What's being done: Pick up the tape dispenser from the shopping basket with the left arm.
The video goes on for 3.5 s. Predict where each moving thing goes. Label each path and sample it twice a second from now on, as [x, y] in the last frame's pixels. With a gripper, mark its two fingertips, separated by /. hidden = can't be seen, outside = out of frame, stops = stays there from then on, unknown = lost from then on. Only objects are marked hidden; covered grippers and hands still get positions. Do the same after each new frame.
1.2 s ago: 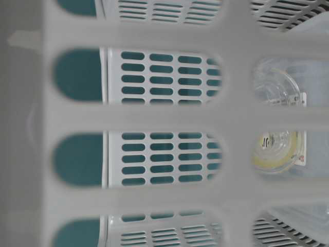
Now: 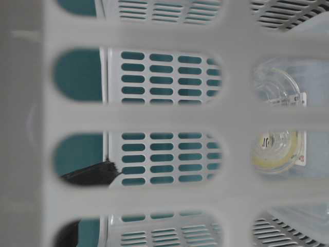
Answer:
clear tape dispenser: [272, 118] [272, 118] [262, 117] [226, 114] hidden hidden hidden hidden
black robot gripper: [117, 169]/[105, 180] [210, 160]/[195, 166] [282, 146]/[270, 141] [244, 144]/[234, 139] outside outside outside outside

